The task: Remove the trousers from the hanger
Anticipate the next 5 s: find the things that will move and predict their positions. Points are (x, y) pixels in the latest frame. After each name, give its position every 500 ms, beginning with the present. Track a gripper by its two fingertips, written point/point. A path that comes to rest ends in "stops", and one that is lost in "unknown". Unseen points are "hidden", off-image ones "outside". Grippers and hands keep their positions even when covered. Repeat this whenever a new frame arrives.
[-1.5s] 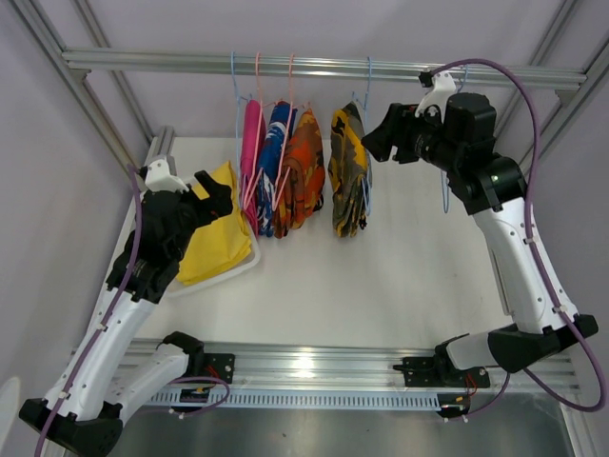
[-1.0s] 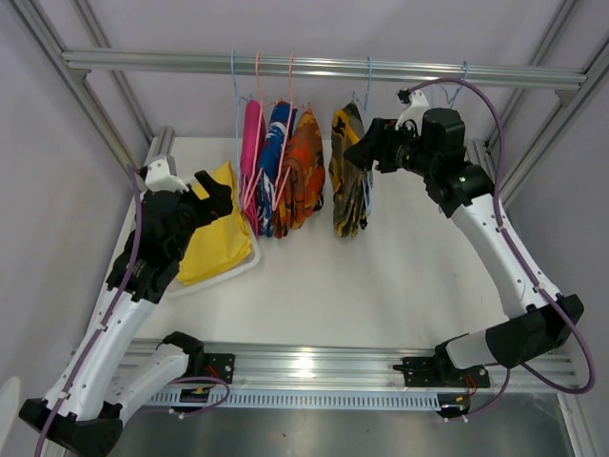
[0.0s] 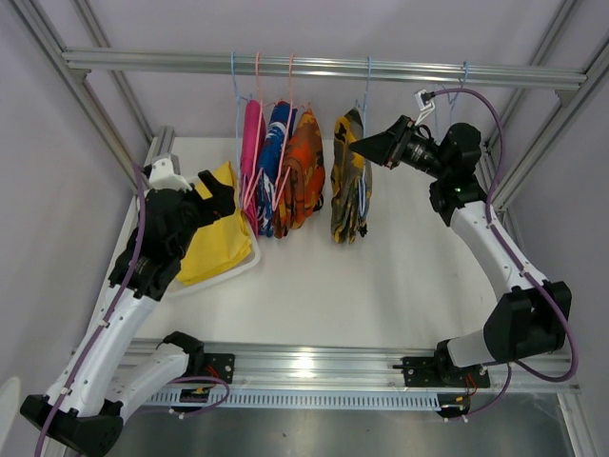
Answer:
yellow and green camouflage trousers: (350, 177) (347, 175) (344, 174) (346, 171) (348, 169) (355, 176) (369, 190) (380, 218) (380, 227) (377, 227) (372, 226)
light blue wire hanger: (364, 143) (360, 142) (356, 142) (357, 140) (359, 138) (365, 151) (380, 170) (387, 189) (388, 197) (386, 198) (381, 199)
left gripper: (200, 172)/(187, 186) (201, 172)/(188, 186) (202, 172)/(189, 186) (203, 173)/(191, 186) (205, 173)/(193, 186) (222, 182)/(210, 193) (277, 218)/(255, 218) (330, 245)/(298, 233) (334, 233)/(334, 267) (337, 226)/(353, 280) (346, 227)/(360, 274)
right gripper: (349, 146)/(353, 149) (347, 145)/(350, 149) (344, 144)/(347, 148) (344, 143)/(347, 147) (345, 142)/(348, 146) (352, 156)/(355, 160) (365, 174)/(367, 177) (372, 190)/(375, 194) (374, 197)/(377, 201) (372, 199)/(375, 203) (368, 201)/(371, 205)

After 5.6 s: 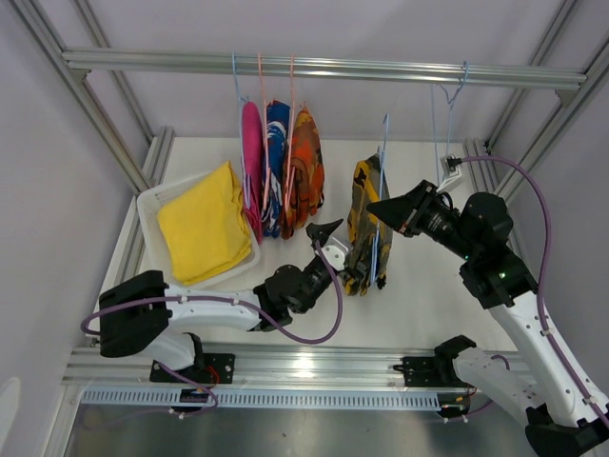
yellow and green camouflage trousers: (368, 226) (366, 225) (365, 222) (365, 220) (365, 219) (364, 215) (357, 215) (360, 219) (358, 223) (348, 222) (334, 211)
light blue wire hanger: (379, 203) (378, 204) (376, 205) (375, 205) (374, 205) (374, 202) (375, 204) (383, 207) (379, 214) (377, 212) (374, 221)
left gripper: (343, 220)/(362, 270) (337, 214)/(360, 266) (335, 213)/(361, 262) (338, 211)/(365, 258) (342, 210)/(370, 254) (346, 211)/(377, 243) (348, 213)/(380, 237) (361, 217)/(385, 237) (356, 224)/(376, 238) (344, 220)/(356, 228) (319, 205)/(328, 212)
right gripper: (365, 206)/(368, 209) (365, 207)/(368, 210) (364, 208)/(367, 212) (363, 208)/(366, 212) (363, 208)/(365, 212) (365, 207)/(367, 211) (367, 207)/(370, 210) (376, 208)/(379, 212) (381, 217)/(383, 220) (378, 223)/(381, 227) (373, 232)/(376, 236)

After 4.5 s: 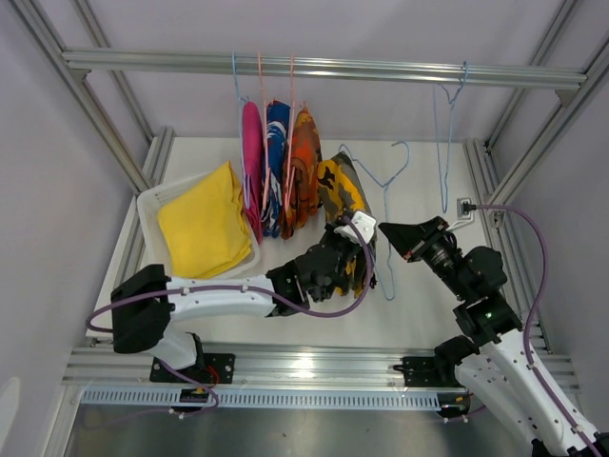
yellow and green camouflage trousers: (347, 222) (332, 210) (284, 199) (209, 175) (135, 155) (119, 186) (180, 236) (183, 246) (187, 239) (196, 226) (208, 217)
light blue wire hanger: (377, 211) (373, 222) (368, 229) (368, 236) (368, 242) (369, 246) (371, 251) (370, 257) (368, 258) (368, 256) (364, 259)
magenta trousers: (252, 168) (252, 168) (252, 168) (252, 168) (252, 168) (252, 168) (252, 168) (252, 168) (252, 168) (249, 161) (241, 149)
left gripper: (344, 220)/(354, 228) (317, 204)/(326, 211) (238, 183)/(245, 190) (129, 166)/(135, 173) (66, 153)/(71, 160) (93, 174)/(100, 179) (156, 213)/(163, 218) (153, 225)/(160, 230) (160, 213)/(167, 217) (179, 190)/(186, 194) (196, 171)/(202, 175)
right gripper: (378, 224)/(381, 228) (373, 233)/(375, 236) (371, 239)/(373, 243) (370, 245)/(372, 249) (370, 252)/(371, 256) (371, 255)/(373, 259) (375, 259)/(377, 263) (373, 266)/(375, 270) (371, 267)/(373, 271) stops

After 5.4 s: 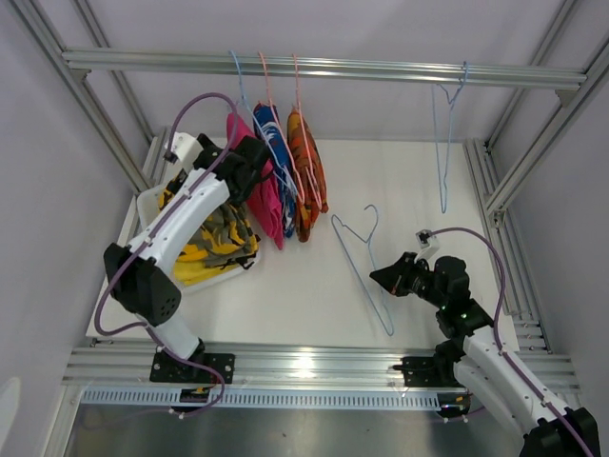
light blue wire hanger: (364, 262) (364, 262) (364, 263) (364, 263) (373, 253) (386, 228) (393, 193) (400, 159) (408, 136) (418, 131) (419, 128)
left gripper: (192, 169)/(199, 172) (185, 178)/(192, 182) (194, 180)/(203, 184) (201, 180)/(207, 188) (202, 170)/(190, 186) (198, 167)/(185, 182) (192, 173)/(180, 187) (187, 179)/(175, 191) stops
right gripper: (368, 273)/(370, 277) (369, 274)/(371, 278) (370, 275)/(372, 279) (370, 275)/(372, 279) (376, 265)/(378, 268) (388, 239)/(389, 243) (394, 204)/(396, 208) (400, 170)/(402, 174) (409, 147)/(411, 151) (419, 139)/(421, 143) (420, 142)/(428, 153)

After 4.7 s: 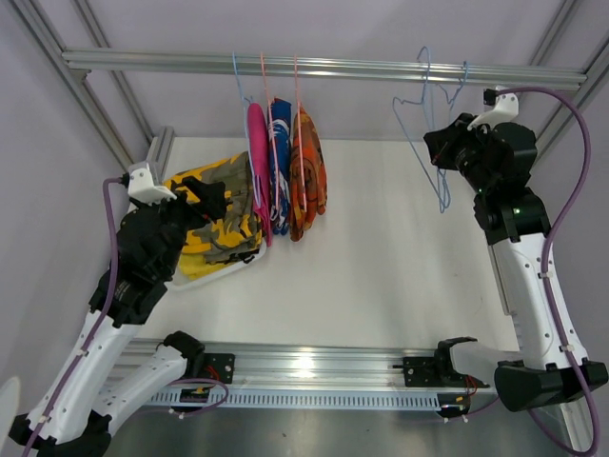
light blue wire hanger: (422, 129) (416, 128) (410, 128) stops
right gripper: (423, 135)/(425, 139) (416, 148)/(430, 165) (407, 158)/(430, 184) (388, 155)/(408, 178) (369, 152)/(386, 172) (350, 150)/(364, 165) (331, 147)/(341, 159) (312, 144)/(319, 153) (293, 141)/(297, 146) (283, 138)/(286, 142) (285, 136)/(288, 140)

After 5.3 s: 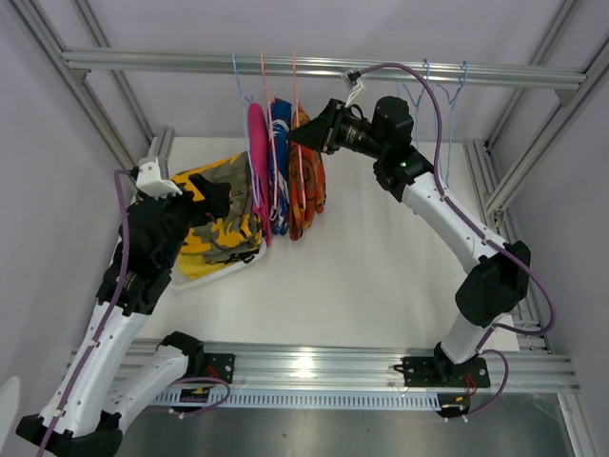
pink wire hanger: (299, 136) (300, 136) (301, 136) (309, 134) (314, 133) (309, 136) (312, 133) (316, 129) (306, 137) stops
right gripper: (286, 134)/(289, 138) (287, 134)/(290, 138) (287, 134)/(290, 138) (295, 132)/(298, 136) (301, 130)/(304, 134) (298, 130)/(301, 134) (306, 125)/(309, 128) (317, 116)/(321, 119) (326, 113)/(344, 109) (311, 131)/(345, 159) (304, 142)/(338, 166)

